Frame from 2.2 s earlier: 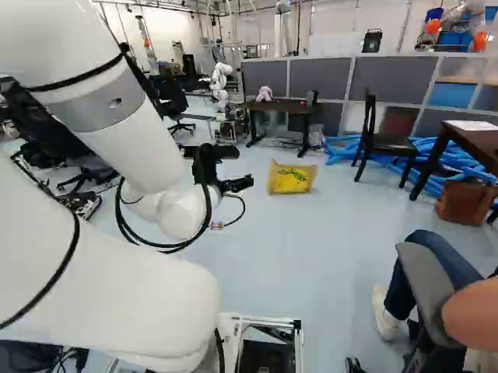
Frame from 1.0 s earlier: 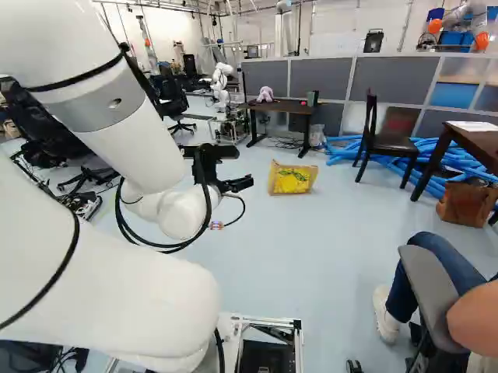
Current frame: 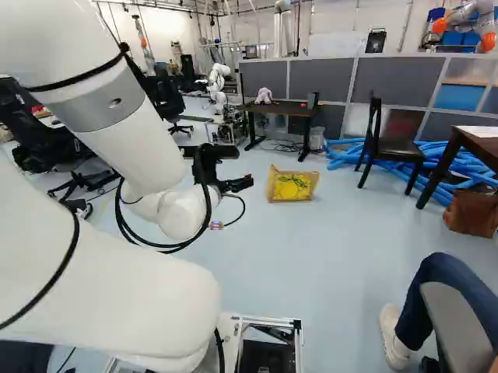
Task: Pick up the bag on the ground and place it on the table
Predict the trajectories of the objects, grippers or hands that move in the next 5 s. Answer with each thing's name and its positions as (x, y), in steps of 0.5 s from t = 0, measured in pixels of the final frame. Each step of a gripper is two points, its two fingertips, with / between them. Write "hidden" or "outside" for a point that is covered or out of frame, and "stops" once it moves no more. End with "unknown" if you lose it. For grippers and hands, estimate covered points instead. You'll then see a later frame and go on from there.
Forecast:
yellow lemon-print tote bag: (293, 186) (291, 193) (289, 202) (284, 212) (266, 222) (249, 236) (244, 250) (246, 262) (248, 274) stops

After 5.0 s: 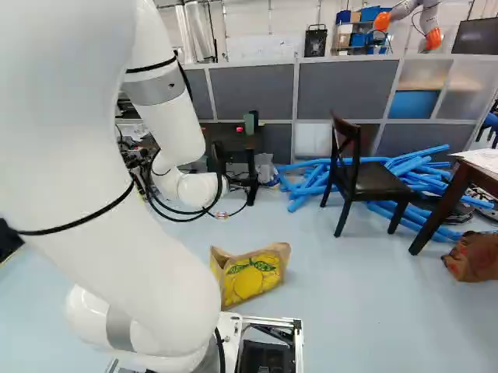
black robot gripper: (258, 184)/(254, 178) (259, 189)/(254, 183) (260, 196)/(255, 190) (261, 203)/(256, 197) (261, 210)/(256, 204) (259, 219)/(254, 213) (258, 228)/(253, 221) (255, 236)/(250, 227) (254, 241)/(250, 232) (256, 248)/(250, 238) (257, 255)/(251, 244)

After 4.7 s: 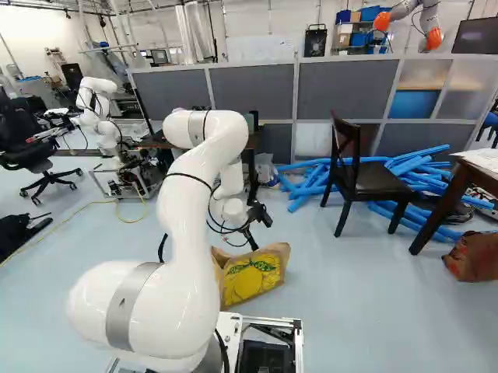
yellow lemon-print tote bag: (248, 274) (248, 274) (248, 274) (248, 274) (248, 274) (248, 274) (248, 273) (248, 271) (247, 268) (246, 266) (245, 263)
black robot gripper: (257, 251)/(251, 241) (258, 257)/(251, 246) (259, 264)/(252, 252) (260, 270)/(253, 258) (259, 271)/(253, 261) (256, 268)/(254, 263) (254, 264)/(253, 263) (253, 261)/(252, 260) (253, 257)/(252, 256) (252, 255)/(251, 253) (250, 252)/(249, 251)

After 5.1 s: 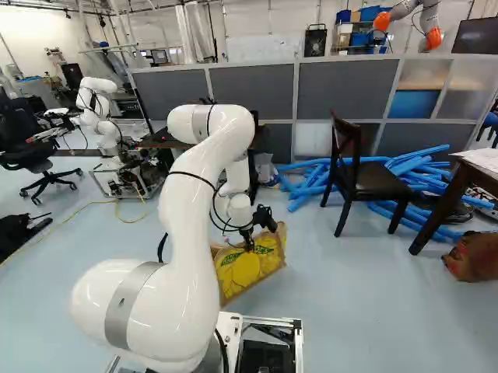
yellow lemon-print tote bag: (245, 263) (244, 261) (243, 260) (241, 260) (240, 260) (238, 256) (236, 251) (235, 246) (234, 241) (233, 236) (232, 230)
black robot gripper: (250, 252)/(249, 250) (248, 249)/(247, 248) (246, 247)/(245, 246) (245, 247)/(244, 246) (244, 247)/(244, 246) (244, 243)/(243, 241) (243, 237)/(242, 236) (243, 232)/(242, 231) (243, 227)/(241, 225) (242, 221)/(241, 220) (242, 215)/(240, 214)

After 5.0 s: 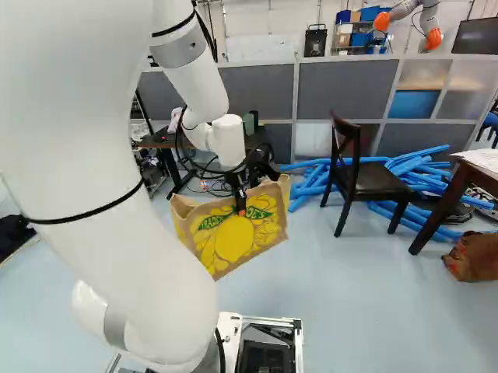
yellow lemon-print tote bag: (232, 230) (229, 224) (226, 218) (224, 212) (222, 206) stops
black robot gripper: (242, 215)/(240, 214) (240, 209)/(238, 208) (238, 204)/(237, 202) (237, 195)/(236, 194) (237, 188)/(235, 186) stops

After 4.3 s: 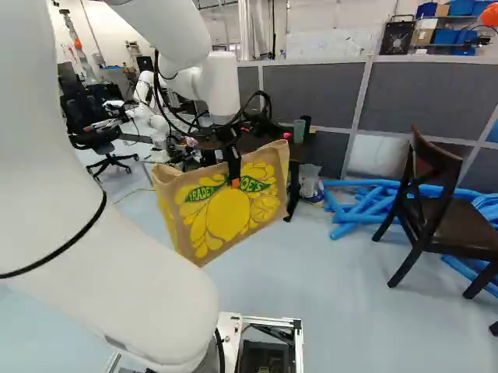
yellow lemon-print tote bag: (222, 204) (222, 204) (222, 204) (222, 204) (222, 204) (222, 203) (223, 202) (222, 195) (220, 186) (218, 177) (216, 173)
black robot gripper: (237, 186)/(235, 184) (237, 186)/(235, 184) (237, 186)/(235, 184) (237, 186)/(235, 184) (237, 186)/(235, 184) (237, 185)/(235, 184) (237, 184)/(235, 182) (236, 176)/(234, 175) (234, 166)/(233, 165) (232, 157)/(231, 155) (231, 153)/(230, 151)

